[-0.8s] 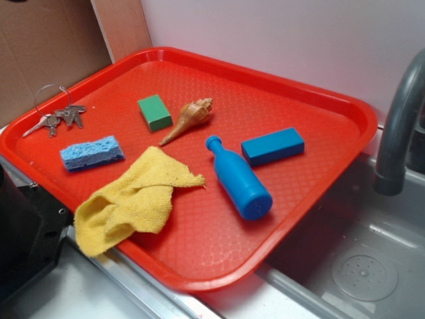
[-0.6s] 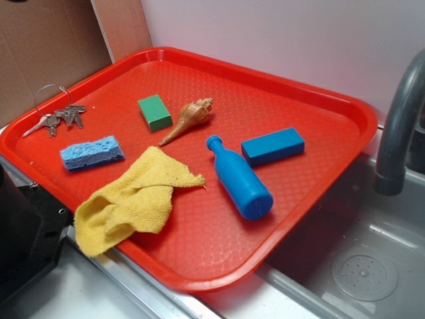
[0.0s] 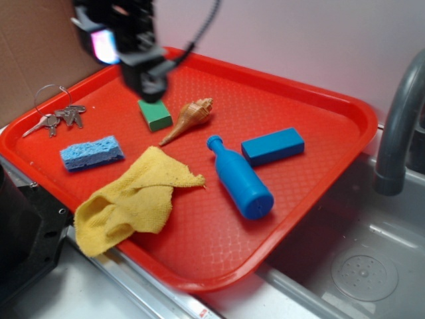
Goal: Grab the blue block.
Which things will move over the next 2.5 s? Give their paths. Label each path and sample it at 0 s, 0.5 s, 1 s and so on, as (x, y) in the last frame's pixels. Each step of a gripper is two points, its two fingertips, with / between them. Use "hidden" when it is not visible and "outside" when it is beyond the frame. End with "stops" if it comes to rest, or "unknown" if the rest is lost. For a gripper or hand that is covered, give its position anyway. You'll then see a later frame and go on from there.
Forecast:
blue rectangular block: (273, 147) (273, 147) (273, 147) (263, 147) (195, 77) (116, 17)
blue plastic bottle: (241, 180) (241, 180) (241, 180) (240, 181) (227, 190) (222, 193)
robot's right gripper: (106, 51)/(141, 75) (222, 118)/(259, 141) (259, 127)/(296, 151) (267, 137)/(289, 158) (211, 75)/(230, 94) (104, 4)/(129, 15)

